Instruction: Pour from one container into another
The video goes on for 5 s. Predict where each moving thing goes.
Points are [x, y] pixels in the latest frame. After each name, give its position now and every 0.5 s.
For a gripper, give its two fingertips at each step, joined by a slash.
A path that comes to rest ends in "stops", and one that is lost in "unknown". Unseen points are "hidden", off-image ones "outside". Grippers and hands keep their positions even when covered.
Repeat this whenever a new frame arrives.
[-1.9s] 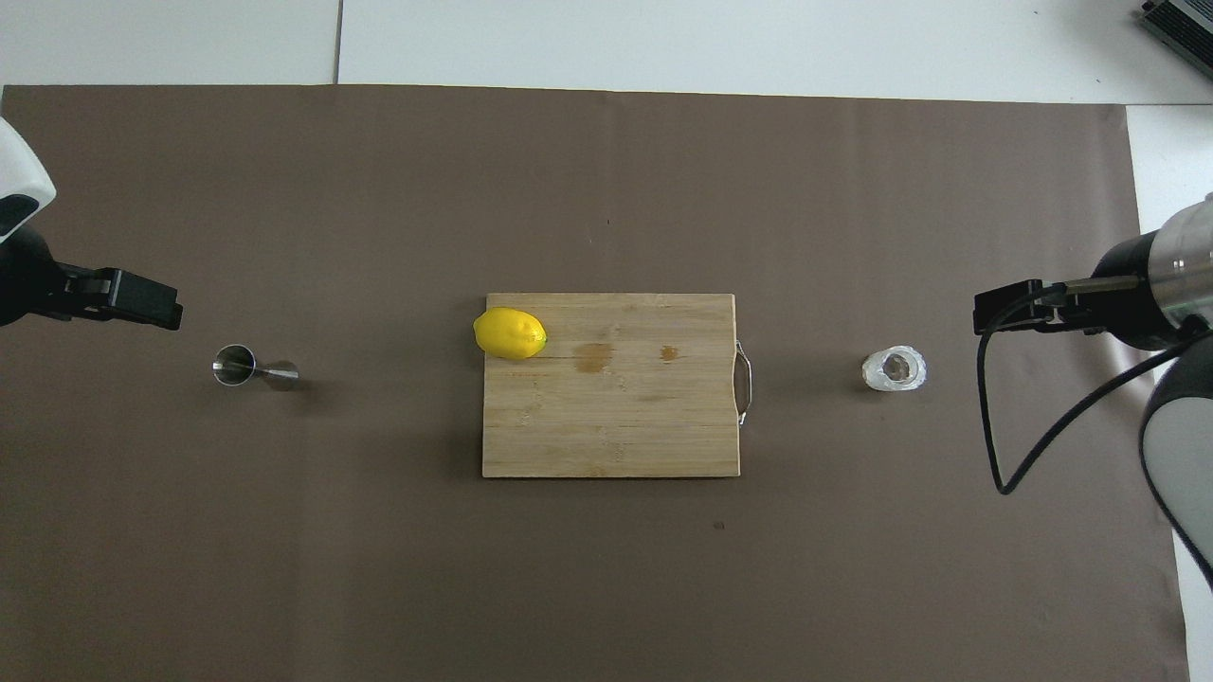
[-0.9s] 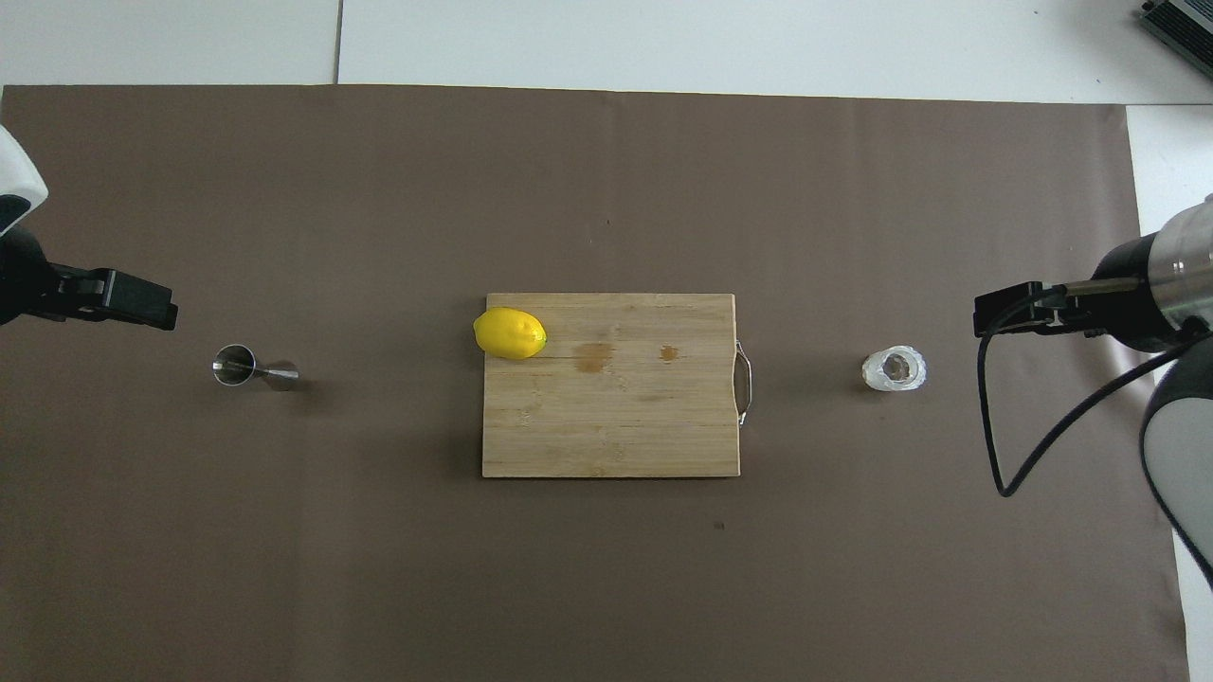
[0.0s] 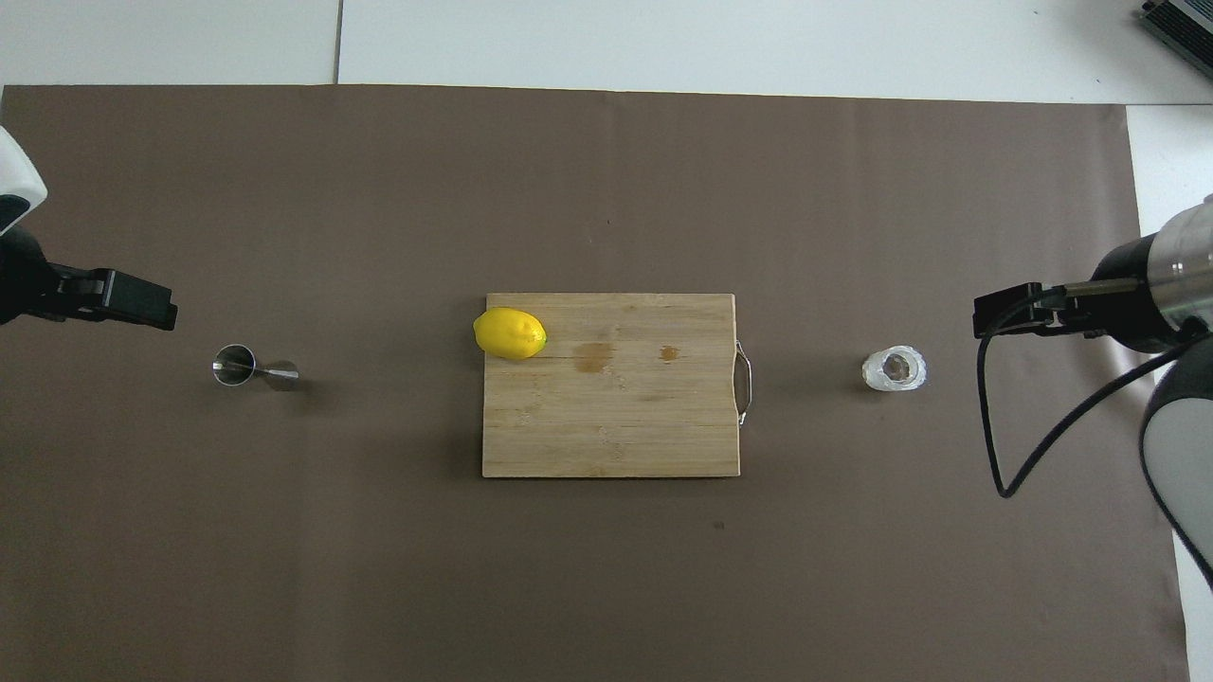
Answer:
robot's left gripper: [160, 319]/[57, 312] [160, 320]/[57, 313] [189, 352]/[89, 342] [177, 369]/[93, 381] [179, 335]/[125, 404] [154, 333]/[114, 409] [154, 309]/[133, 389] [181, 320]/[162, 398] [209, 333]/[192, 408] [233, 341]/[218, 414] [247, 352]/[231, 424]

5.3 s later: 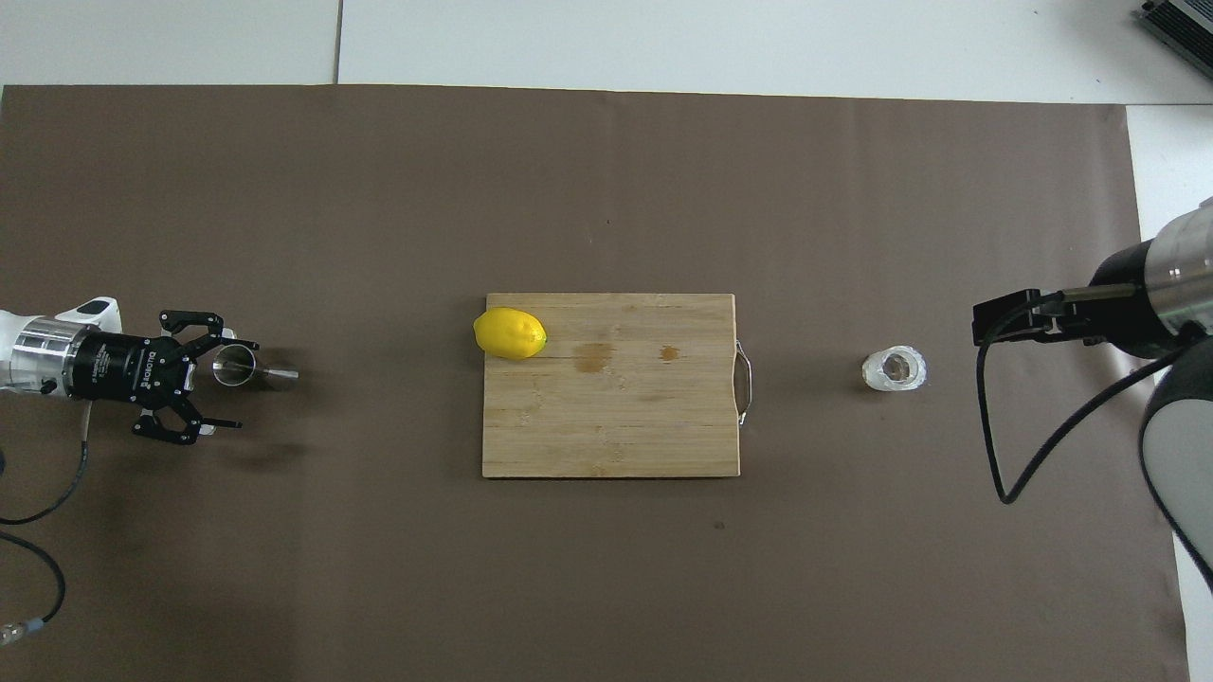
steel jigger: [254, 369] [254, 369] [254, 369] [254, 370] [254, 372] [254, 374] [255, 372] [262, 363] [308, 340] [416, 325] [536, 319]
robot's left gripper: [250, 351]/[234, 423] [250, 350]/[235, 422] [246, 352]/[232, 421] [247, 352]/[234, 417] [249, 355]/[239, 409] [250, 355]/[240, 407] [251, 358]/[244, 397] [255, 350]/[249, 389] [303, 321]/[296, 364] [418, 303]/[411, 349] [539, 294]/[538, 339]

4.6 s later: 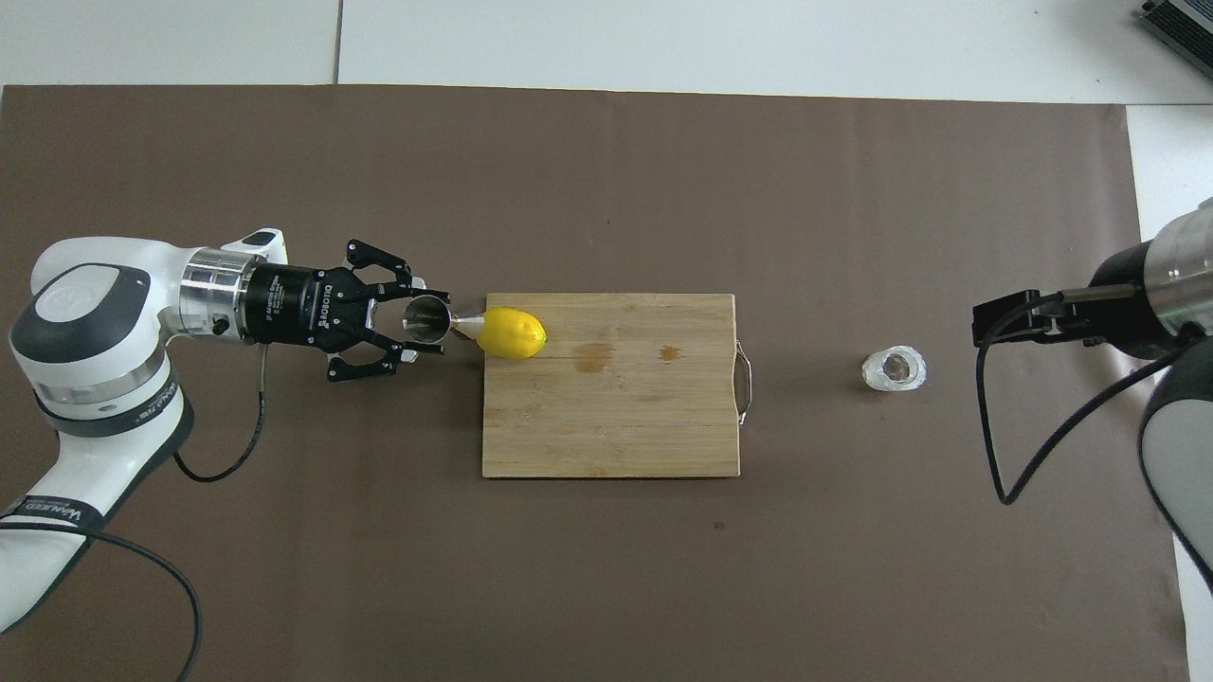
steel jigger: [442, 322] [564, 318] [645, 346] [657, 354] stops
robot's left gripper: [445, 300]/[438, 346] [570, 294]/[570, 339] [654, 322]/[660, 363] [661, 322]/[671, 361] [670, 337]/[680, 373] [660, 324]/[677, 385] [645, 301]/[658, 374] [573, 283]/[564, 363] [519, 293]/[479, 359] [474, 282]/[418, 334] [392, 275]/[319, 293]

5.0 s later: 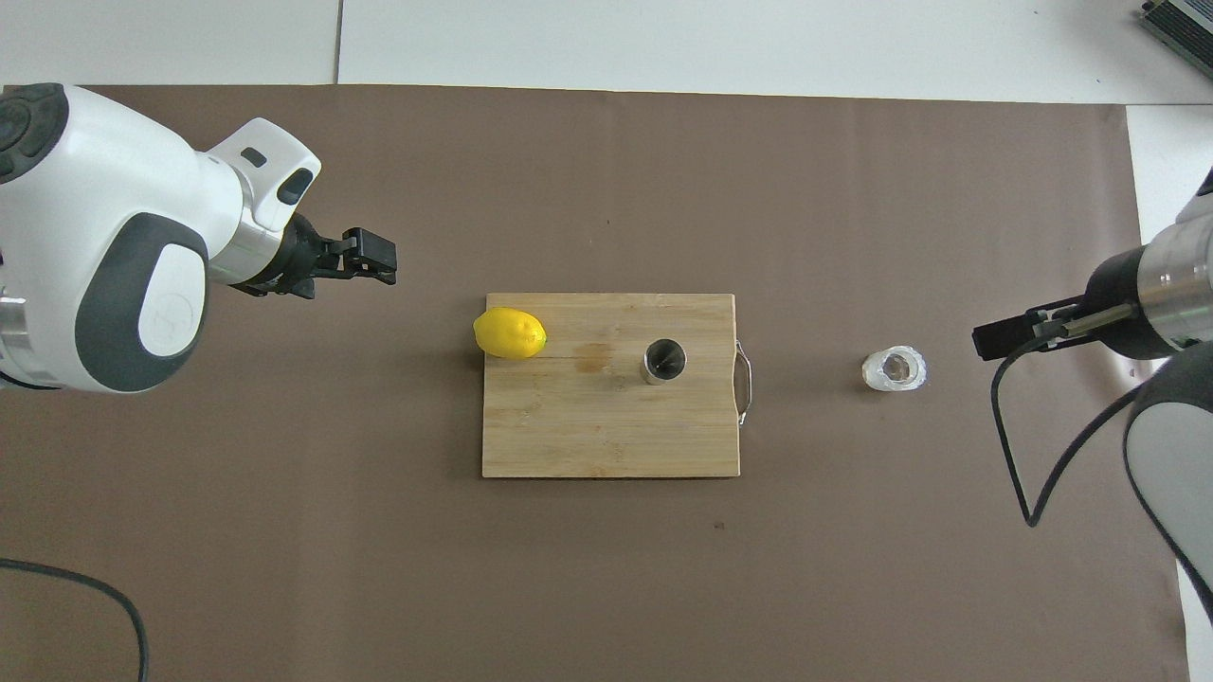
small clear glass: [895, 369] [895, 369] [895, 369] [895, 369] [895, 369] [895, 369] [895, 371] [895, 375] [870, 354] [814, 342] [757, 341]
robot's left gripper: [385, 275]/[310, 290] [284, 264]/[192, 267] [202, 287]/[96, 281] [167, 321]/[64, 317] [169, 320]/[67, 316] [165, 321]/[62, 317] [164, 321]/[62, 317] [175, 331]/[72, 326] [162, 328]/[59, 325] [165, 322]/[63, 321] [171, 325]/[70, 323]
robot's right gripper: [1074, 319]/[980, 342] [1046, 308]/[971, 355] [999, 305]/[967, 375] [952, 314]/[955, 385] [909, 332]/[924, 398] [888, 336]/[906, 399] [877, 348]/[894, 408] [873, 360]/[882, 394] [851, 340]/[859, 376] [799, 328]/[802, 367] [751, 326]/[752, 365]

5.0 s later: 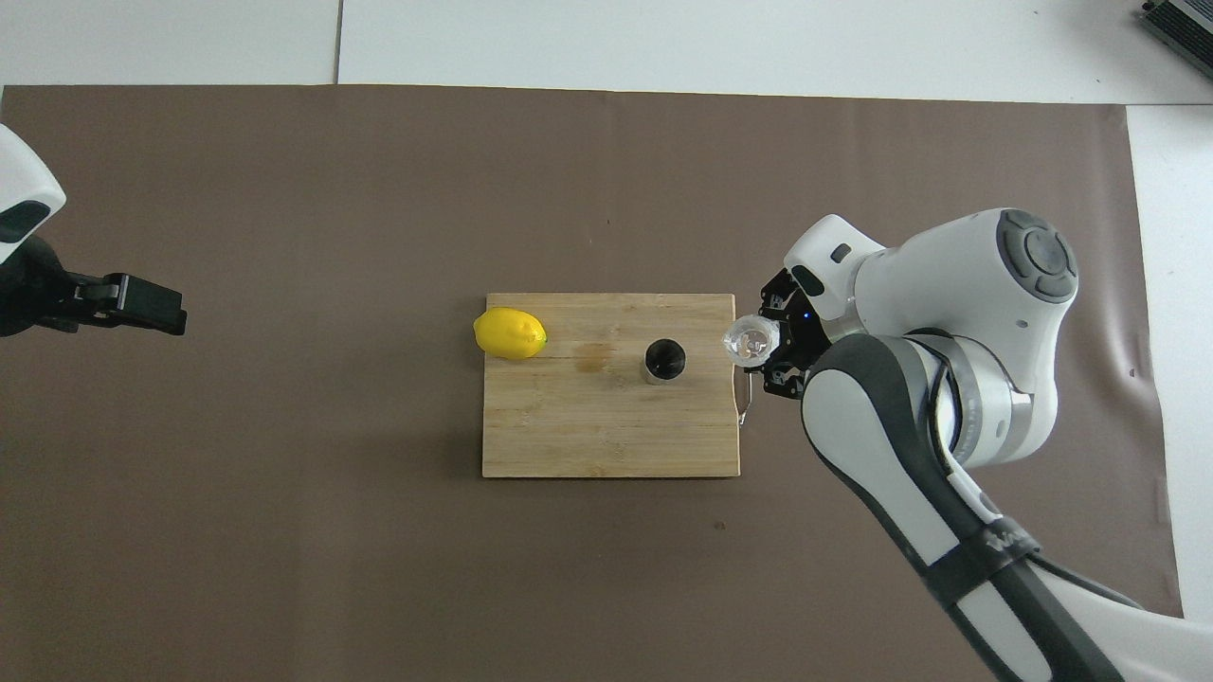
small clear glass: [752, 341] [713, 347] [696, 354] [698, 343] [711, 329] [711, 324] [720, 320] [722, 320] [724, 322] [717, 336] [716, 334]
robot's right gripper: [746, 327]/[747, 366] [720, 328]/[722, 368] [710, 327]/[716, 367] [706, 319]/[718, 358] [700, 307]/[718, 344] [692, 303]/[714, 339] [701, 302]/[726, 337] [703, 300]/[729, 334] [705, 302]/[731, 336] [696, 321]/[719, 356] [727, 315]/[740, 354]

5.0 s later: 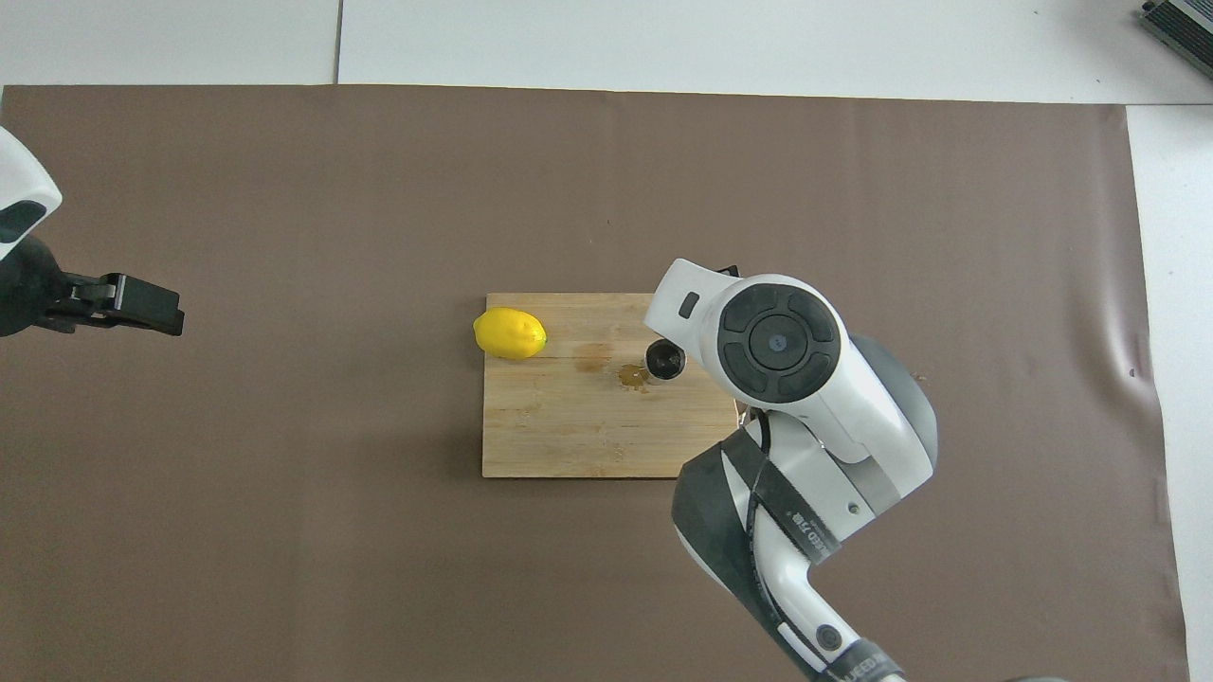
small clear glass: [716, 333] [752, 327] [792, 328] [824, 346] [841, 367] stops
robot's right gripper: [730, 314]/[742, 354] [770, 302]/[774, 342] [795, 310]/[797, 349] [817, 331]/[817, 367] [832, 353]/[833, 387] [837, 347]/[839, 397] [843, 328]/[844, 389] [885, 324]/[869, 392] [981, 289]/[919, 339] [1048, 294]/[956, 302] [1085, 316]/[986, 313]

